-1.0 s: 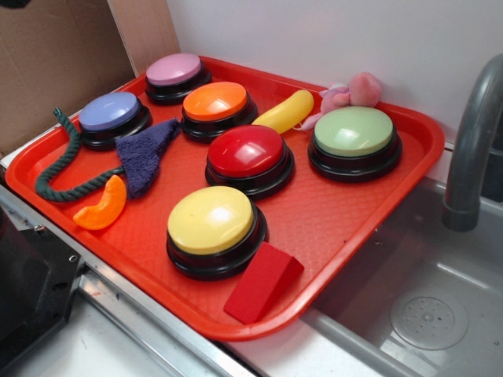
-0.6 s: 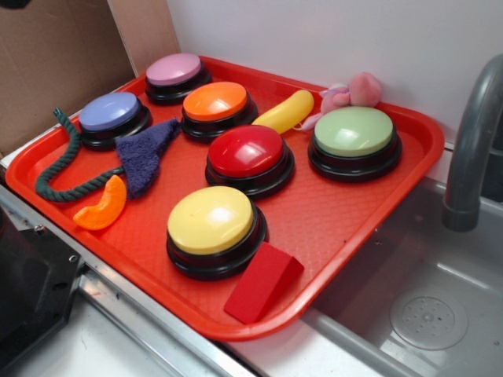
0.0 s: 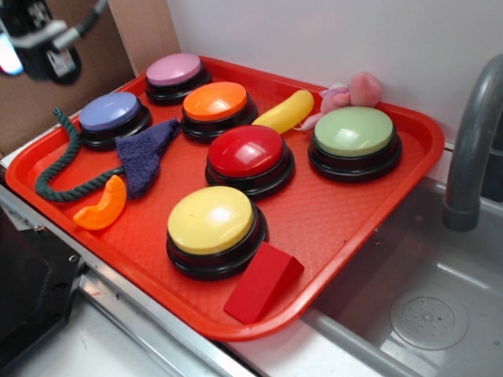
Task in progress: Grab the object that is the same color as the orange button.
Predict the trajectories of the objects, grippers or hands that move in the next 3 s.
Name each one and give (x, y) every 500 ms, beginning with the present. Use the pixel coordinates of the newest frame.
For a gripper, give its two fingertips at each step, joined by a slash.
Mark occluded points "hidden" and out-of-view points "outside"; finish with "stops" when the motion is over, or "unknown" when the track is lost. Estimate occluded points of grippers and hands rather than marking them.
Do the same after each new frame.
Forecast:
orange toy fruit slice: (103, 207) (103, 207) (103, 207) (100, 205) (95, 200) (91, 148) (89, 97)
robot's right gripper: (18, 67)/(62, 72) (54, 151)/(104, 159) (75, 193)/(122, 202) (89, 207)/(122, 211) (94, 206)/(114, 209) (98, 165)/(119, 167) (104, 64)/(125, 65)

